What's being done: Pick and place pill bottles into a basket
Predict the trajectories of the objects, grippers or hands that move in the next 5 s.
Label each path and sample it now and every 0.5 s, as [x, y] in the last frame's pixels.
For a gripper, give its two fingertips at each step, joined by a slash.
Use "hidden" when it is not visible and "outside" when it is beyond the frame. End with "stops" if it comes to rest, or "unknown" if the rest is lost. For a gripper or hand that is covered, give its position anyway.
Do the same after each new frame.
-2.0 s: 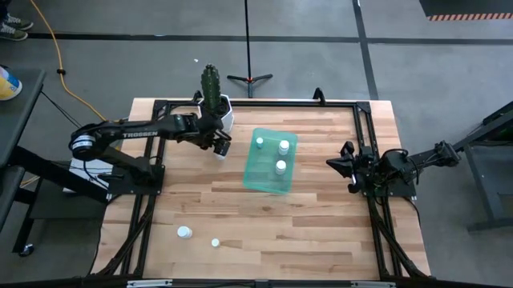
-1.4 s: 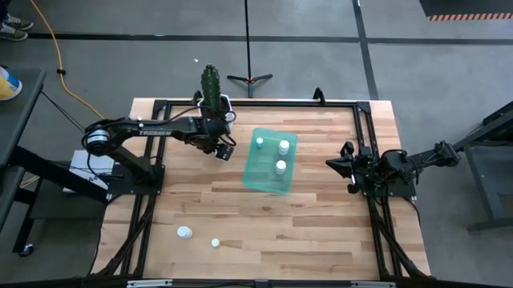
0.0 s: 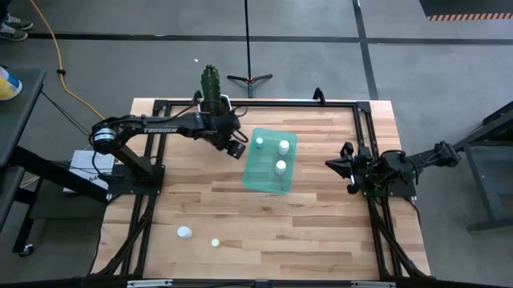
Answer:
robot's left gripper: [231, 145]/[239, 150] [255, 137]/[263, 145] [262, 150]/[267, 158] [258, 152]/[263, 161] [257, 156]/[262, 165] [250, 153]/[258, 167] [235, 163]/[239, 178] [199, 197]/[203, 213] [178, 221]/[184, 238] [181, 221]/[190, 242] [181, 222]/[186, 243]

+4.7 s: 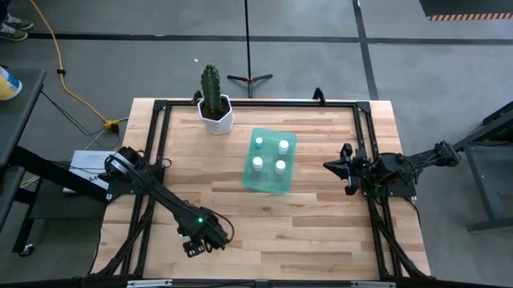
robot's left gripper: [181, 221]/[188, 242] [182, 222]/[187, 243] [185, 222]/[187, 244] [176, 221]/[178, 242] [182, 222]/[183, 243] [185, 223]/[186, 240] [178, 221]/[177, 232] [198, 205]/[197, 217] [235, 174]/[235, 186] [252, 168]/[251, 179] [254, 168]/[253, 180]

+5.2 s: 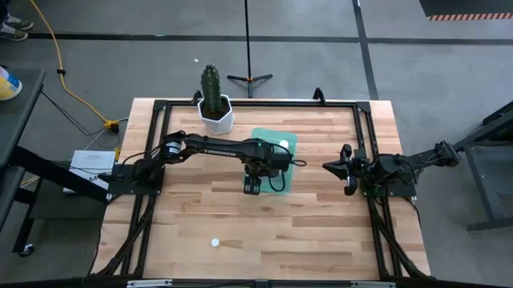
robot's left gripper: [254, 169]/[253, 180] [254, 168]/[253, 182] [248, 167]/[246, 182] [244, 182]/[244, 197] [227, 187]/[234, 202] [218, 234]/[221, 250] [213, 235]/[215, 250] [214, 234]/[216, 250] [216, 230]/[218, 253] [218, 232]/[219, 250] [218, 234]/[219, 249]

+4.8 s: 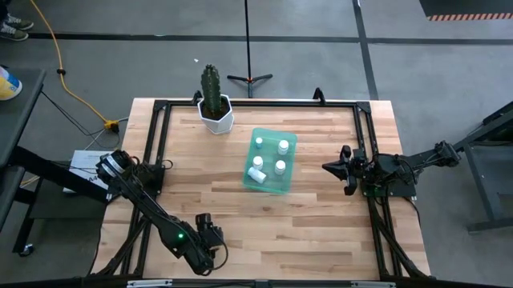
robot's left gripper: [218, 233]/[219, 249] [218, 235]/[219, 247] [221, 237]/[221, 245] [233, 209]/[233, 216] [255, 182]/[255, 189] [273, 167]/[273, 175] [276, 173]/[276, 181] [274, 177]/[273, 184] [272, 176]/[272, 186] [282, 163]/[282, 175] [252, 144]/[253, 146]

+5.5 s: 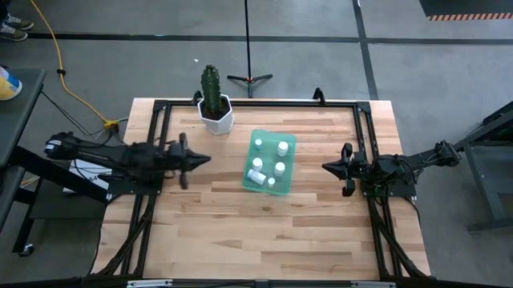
robot's left gripper: [211, 156]/[211, 157] [201, 162]/[200, 163] [200, 159]/[200, 161] [201, 162]/[201, 163] [201, 160]/[201, 161] [202, 162]/[202, 163] [204, 159]/[204, 161] stops

